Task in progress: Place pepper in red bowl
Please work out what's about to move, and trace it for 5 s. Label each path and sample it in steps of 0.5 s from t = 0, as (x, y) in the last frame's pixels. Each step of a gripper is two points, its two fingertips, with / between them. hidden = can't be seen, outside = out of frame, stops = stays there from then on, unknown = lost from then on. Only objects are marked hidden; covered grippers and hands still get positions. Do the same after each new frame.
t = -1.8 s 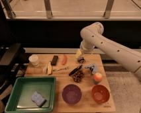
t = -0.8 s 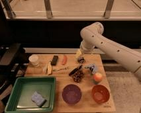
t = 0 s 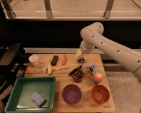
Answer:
robot's right gripper: (92, 54)/(78, 59) (90, 52)/(76, 57) (78, 51)/(65, 55) (74, 52)/(62, 57) (73, 52)/(61, 57) (73, 52)/(62, 58) (74, 54)/(63, 58) (73, 54)/(62, 58) stops

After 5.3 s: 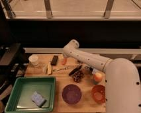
red chili pepper: (64, 60) (64, 60) (64, 60) (64, 60) (64, 60) (64, 60) (64, 60) (64, 60) (63, 59) (63, 57) (66, 53)
robot's right gripper: (72, 54)/(61, 59) (72, 54)/(61, 59) (71, 54)/(61, 59) (71, 55)/(61, 60) (71, 56)/(61, 62) (70, 58)/(60, 63) (70, 60)/(60, 65) (67, 62)/(62, 64) (65, 62)/(65, 63) (66, 62)/(65, 62) (69, 56)/(69, 56)

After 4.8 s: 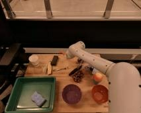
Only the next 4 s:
red chili pepper: (64, 54) (68, 53) (76, 57) (84, 63) (87, 66) (88, 69) (91, 76) (95, 83) (96, 87)
robot's right gripper: (68, 59)/(67, 59) (73, 55)/(72, 55) (82, 62)/(81, 63) (92, 73)/(91, 73) (92, 73)/(92, 73) (93, 74)/(92, 75) (97, 84)/(97, 84) (102, 91)/(98, 92) (110, 96)/(97, 97)

